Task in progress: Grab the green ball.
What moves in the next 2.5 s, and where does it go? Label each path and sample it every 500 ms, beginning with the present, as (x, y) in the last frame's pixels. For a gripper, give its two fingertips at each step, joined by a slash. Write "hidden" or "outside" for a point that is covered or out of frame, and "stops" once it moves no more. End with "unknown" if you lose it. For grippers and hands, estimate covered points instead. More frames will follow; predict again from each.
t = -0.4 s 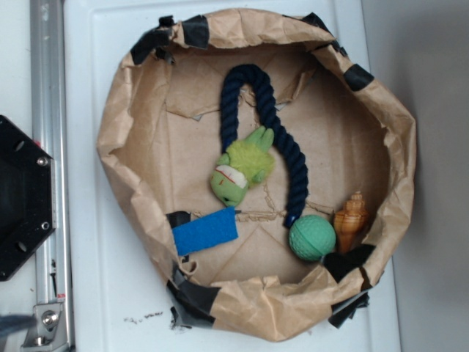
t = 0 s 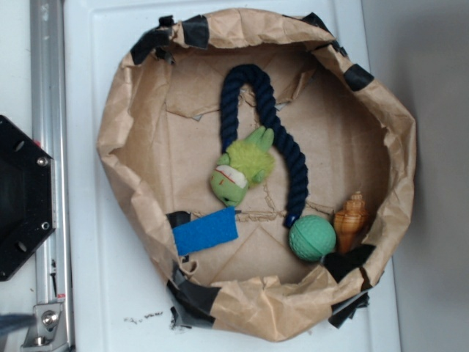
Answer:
black robot gripper: outside (224, 172)/(158, 172) (326, 192)/(267, 192) (336, 231)/(286, 223) (331, 235)/(283, 228) (324, 231)/(277, 227)

